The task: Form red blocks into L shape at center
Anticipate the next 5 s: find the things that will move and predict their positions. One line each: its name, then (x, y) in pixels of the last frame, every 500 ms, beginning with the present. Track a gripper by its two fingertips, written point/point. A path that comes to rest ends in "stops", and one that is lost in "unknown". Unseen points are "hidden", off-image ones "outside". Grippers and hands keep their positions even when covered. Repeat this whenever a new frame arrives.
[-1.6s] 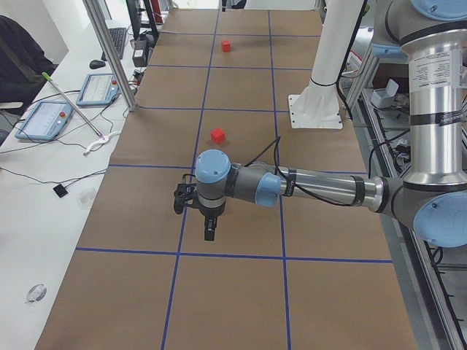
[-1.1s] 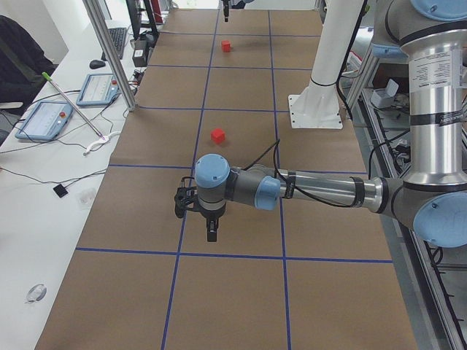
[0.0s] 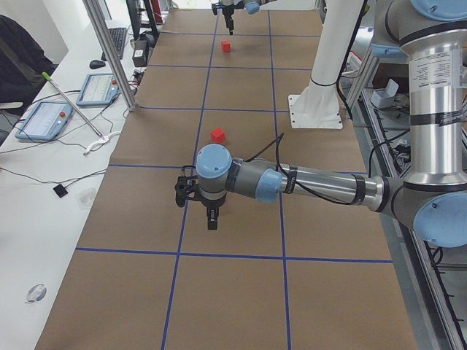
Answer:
red block: (225, 46) (225, 46) (225, 46) (225, 46) (225, 46) (225, 46) (222, 45) (222, 53) (226, 70) (230, 87) (232, 96)
robot's left gripper: (212, 224)/(213, 199) (212, 222)/(213, 198) (211, 219)/(213, 195) (211, 217)/(213, 193) (211, 217)/(213, 192) (211, 215)/(213, 190) (212, 215)/(213, 190) (212, 216)/(213, 191) (213, 218)/(214, 193) stops
robot's right gripper: (232, 36)/(229, 30) (232, 40)/(228, 33) (230, 43)/(226, 37) (230, 45)/(227, 39) (230, 47)/(226, 41) (229, 48)/(227, 43) (227, 46)/(225, 42) (224, 51)/(224, 48) (233, 75)/(234, 72) (235, 91)/(236, 87) (234, 99)/(235, 94)

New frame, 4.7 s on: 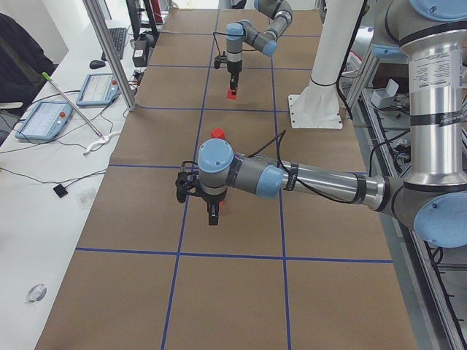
red block: (231, 94) (232, 98) (233, 102) (234, 104) (234, 105) (235, 106) (235, 107) (235, 107) (235, 107) hidden hidden
robot's left gripper: (212, 221)/(213, 196) (212, 220)/(212, 195) (212, 220)/(212, 195) (212, 219)/(212, 195) (212, 219)/(212, 195) (212, 219)/(212, 194) (212, 217)/(212, 193) (212, 216)/(212, 191) (209, 206)/(209, 181) (211, 159)/(206, 139) (226, 133)/(218, 119)
robot's right gripper: (234, 95)/(236, 90) (234, 101)/(236, 96) (236, 104)/(237, 98) (237, 105)/(238, 100) (238, 107)/(239, 101) (238, 108)/(239, 102) (238, 108)/(239, 103) (237, 109)/(239, 101) (235, 103)/(237, 93) (230, 74)/(232, 66) (226, 62)/(228, 54)

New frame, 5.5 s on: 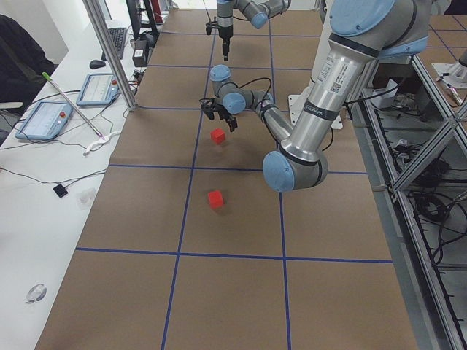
red block: (217, 136) (217, 136) (217, 136) (217, 136) (217, 136) (217, 136) (217, 127) (217, 117) (217, 111) (218, 108) (221, 108)
robot's left gripper: (232, 132)/(222, 121) (230, 135)/(220, 125) (227, 138)/(218, 128) (225, 139)/(217, 130) (222, 140)/(215, 132) (220, 140)/(214, 133) (217, 133)/(214, 126) (217, 119)/(217, 112) (215, 115)/(216, 108) (219, 112)/(219, 106) (222, 111)/(222, 105)

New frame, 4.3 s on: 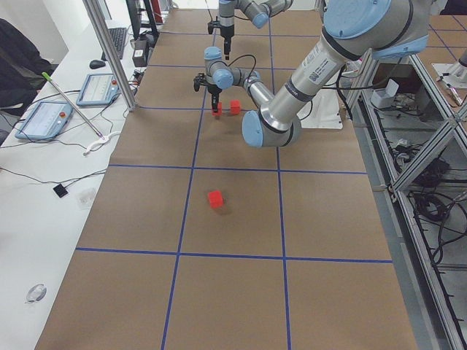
red block: (217, 109) (220, 108) (223, 108) (225, 107) stops
robot's left gripper: (216, 113)/(217, 106) (221, 111)/(221, 105) (223, 111)/(223, 105) (224, 111)/(224, 104) (225, 110)/(225, 104) (225, 110)/(225, 104) (225, 110)/(225, 104) (226, 110)/(227, 104) (226, 110)/(227, 104) (226, 111)/(227, 104) (225, 111)/(227, 100)

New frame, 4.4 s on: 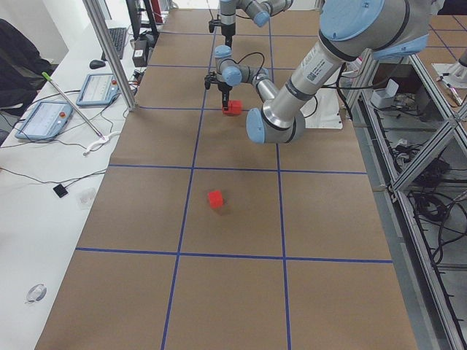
robot's left gripper: (226, 110)/(227, 104) (225, 111)/(227, 101) (225, 103)/(226, 92) (224, 124)/(224, 111) (215, 163)/(213, 148) (214, 183)/(208, 167) (216, 196)/(210, 180) (213, 201)/(206, 185) (211, 205)/(204, 189) (212, 205)/(205, 189) (215, 206)/(208, 191)

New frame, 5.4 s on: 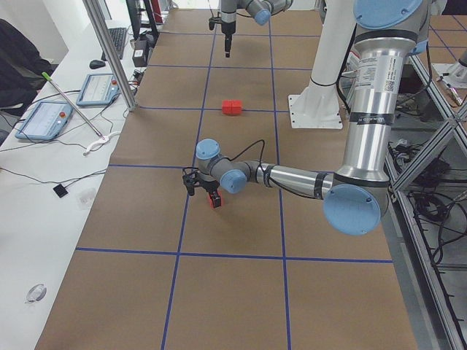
red block: (215, 199) (215, 199) (216, 196) (216, 192) (218, 181) (221, 151) (224, 121) (225, 115) stops
robot's left gripper: (215, 207)/(209, 192) (215, 207)/(209, 194) (215, 207)/(210, 194) (214, 203)/(211, 194) (212, 184)/(207, 175) (211, 147)/(202, 142) (229, 123)/(219, 121) (230, 116)/(220, 115) stops

